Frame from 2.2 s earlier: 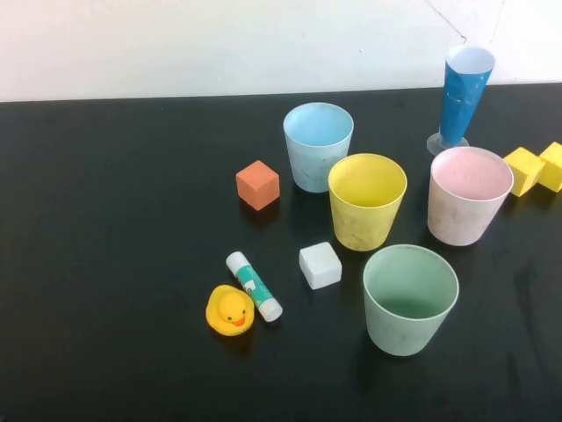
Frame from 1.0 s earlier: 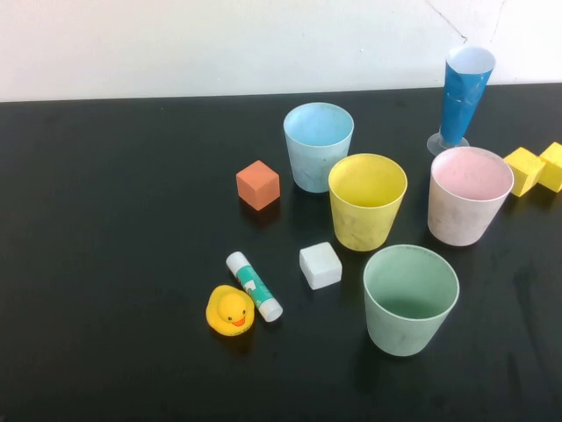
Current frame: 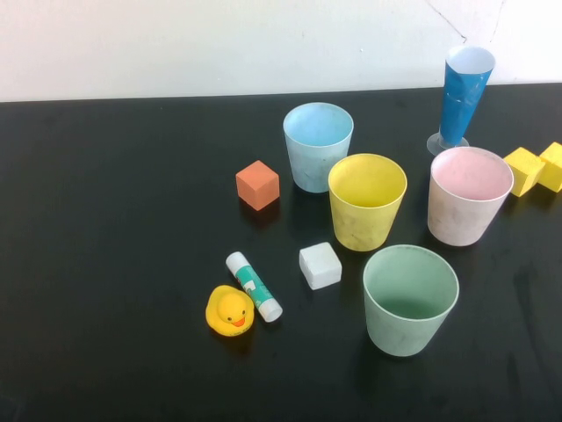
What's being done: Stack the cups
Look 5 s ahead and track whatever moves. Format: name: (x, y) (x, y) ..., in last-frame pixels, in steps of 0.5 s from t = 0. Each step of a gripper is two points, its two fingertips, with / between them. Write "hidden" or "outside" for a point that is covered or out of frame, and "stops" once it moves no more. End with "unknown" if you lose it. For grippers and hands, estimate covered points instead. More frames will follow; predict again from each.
green cup: (409, 299) (409, 299) (409, 299) (409, 299) (409, 299) (415, 302) (419, 304) (422, 305) (405, 302) (369, 298) (306, 291)
white cube: (321, 266) (321, 266) (321, 266) (321, 266) (321, 266) (321, 266) (321, 266) (321, 266) (321, 266) (307, 254) (274, 224)
robot's left gripper: (23, 396)/(23, 396) (34, 402)/(34, 402) (10, 339)/(10, 339) (92, 264)/(92, 264) (264, 252)/(264, 252) (344, 238)/(379, 264) (345, 264)/(379, 289) (346, 225)/(386, 250) (380, 285)/(411, 315) (355, 192)/(355, 192) (316, 151)/(316, 151)

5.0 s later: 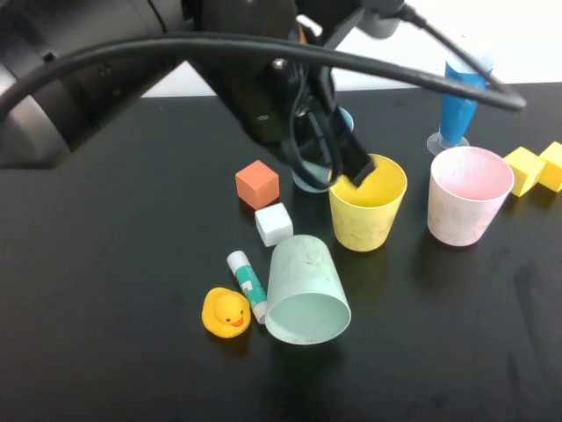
green cup: (306, 291) (306, 291) (306, 291) (307, 291) (308, 291) (300, 228) (292, 165) (262, 49) (313, 94) (304, 93) (308, 109)
robot's left gripper: (316, 151)/(316, 151) (309, 277)/(320, 301) (265, 282)/(265, 283) (276, 299)/(304, 362) (311, 274)/(326, 335) (297, 254)/(298, 257) (266, 120)/(268, 123) (265, 80)/(267, 82) (308, 100)/(311, 101) (299, 105)/(300, 106) (305, 115)/(307, 115)

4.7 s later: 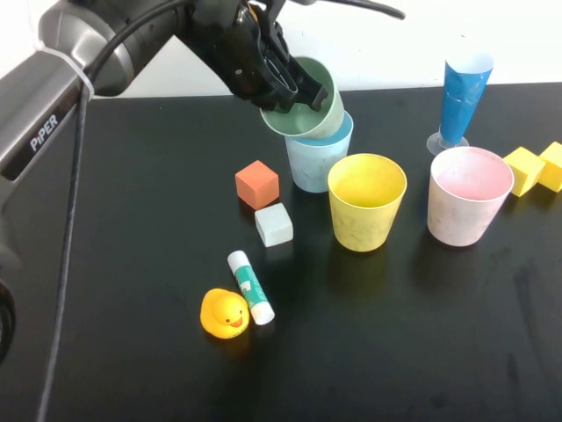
green cup: (303, 98) (312, 116) (316, 126) (319, 134) stops
pink cup: (468, 195) (468, 195) (468, 195) (468, 195) (468, 195) (469, 187) (474, 144) (461, 127) (423, 149) (391, 159) (382, 121)
yellow cup: (366, 201) (366, 201) (366, 201) (366, 201) (366, 201) (366, 201) (366, 201) (368, 202) (373, 203) (375, 195) (368, 148)
robot's left gripper: (301, 108)/(303, 108) (301, 115)/(312, 119) (288, 85)/(303, 92) (212, 51)/(213, 51) (117, 230)/(117, 230) (101, 258)/(101, 258) (96, 279)/(96, 280) stops
robot's right gripper: outside outside outside outside outside (474, 160)/(500, 138) (461, 182)/(463, 179) (462, 82)/(464, 80) (390, 147)/(391, 145) (385, 160)/(389, 155) (372, 201)/(387, 181)

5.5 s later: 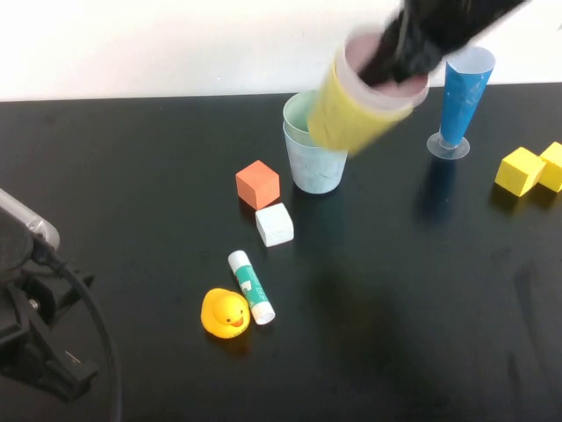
pink cup: (374, 83) (358, 90) (341, 98) (325, 105) stops
yellow cup: (360, 102) (348, 108) (336, 113) (324, 119) stops
robot's left gripper: (90, 283)/(90, 284) (90, 286)/(90, 286) (88, 285)/(88, 285) (88, 285)/(88, 285) (74, 303)/(75, 303) outside outside stops
robot's right gripper: (363, 82)/(366, 78) (341, 64)/(344, 61) (337, 76)/(340, 73) (327, 87)/(345, 72) (353, 36)/(360, 29) (375, 55)/(375, 55) outside outside outside outside outside

